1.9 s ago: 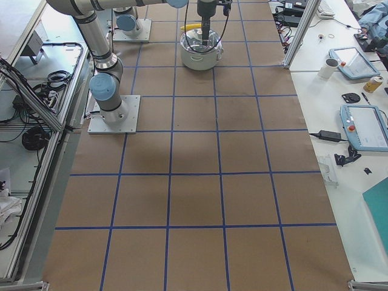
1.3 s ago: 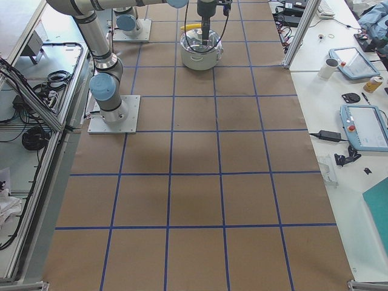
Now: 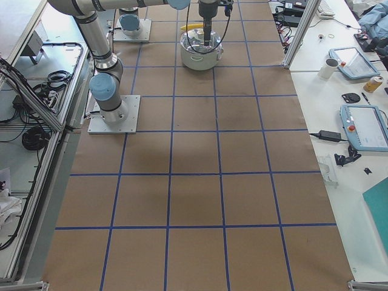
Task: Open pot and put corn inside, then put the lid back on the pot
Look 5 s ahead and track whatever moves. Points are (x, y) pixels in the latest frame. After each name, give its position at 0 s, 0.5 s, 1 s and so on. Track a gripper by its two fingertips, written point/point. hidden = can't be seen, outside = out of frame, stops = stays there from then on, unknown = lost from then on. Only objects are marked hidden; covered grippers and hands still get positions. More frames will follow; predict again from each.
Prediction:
yellow corn cob: (192, 27) (192, 27) (192, 27) (192, 26) (192, 22) (193, 18) (193, 15) hidden hidden (194, 13) (196, 19)
right gripper: (207, 45)/(207, 41) (207, 42)/(207, 38) (208, 39)/(208, 35) (208, 36)/(208, 32) (206, 37)/(206, 33) (204, 38)/(204, 35) (203, 37)/(203, 34) (203, 36)/(203, 33) (203, 39)/(203, 37) (203, 42)/(203, 40) (203, 44)/(203, 41)
left gripper: outside outside outside (199, 26)/(196, 23) (199, 22)/(196, 19) (198, 18)/(196, 15) (198, 12)/(196, 9) (198, 5)/(197, 2) (199, 8)/(197, 5) (199, 12)/(197, 9) (201, 19)/(199, 16)

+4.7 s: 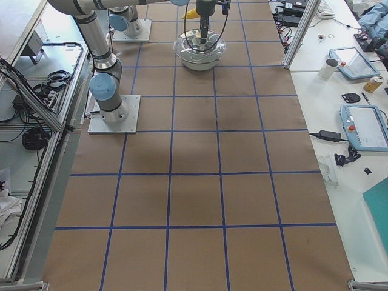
glass pot lid: (199, 46) (199, 46) (199, 46) (199, 46) (199, 45) (200, 41) stops
yellow corn cob: (194, 13) (197, 23) (199, 33) (201, 43) (201, 48) stops
right gripper: (203, 44)/(203, 41) (203, 44)/(203, 41) (203, 44)/(203, 41) (202, 44)/(202, 41) (203, 42)/(203, 40) (203, 39)/(203, 36) (204, 35)/(204, 33) (204, 35)/(204, 32) stops
left gripper: (199, 13)/(198, 10) (202, 24)/(200, 20) (204, 34)/(202, 30) (205, 41)/(203, 37) (205, 41)/(202, 36) outside outside outside outside outside outside

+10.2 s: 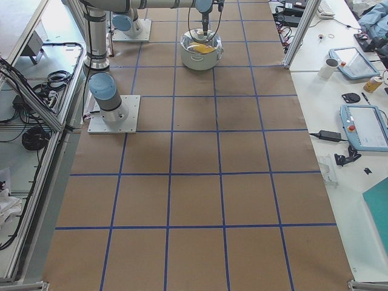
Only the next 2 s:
right gripper: (205, 35)/(205, 31) (207, 38)/(207, 34) (208, 40)/(208, 36) stops

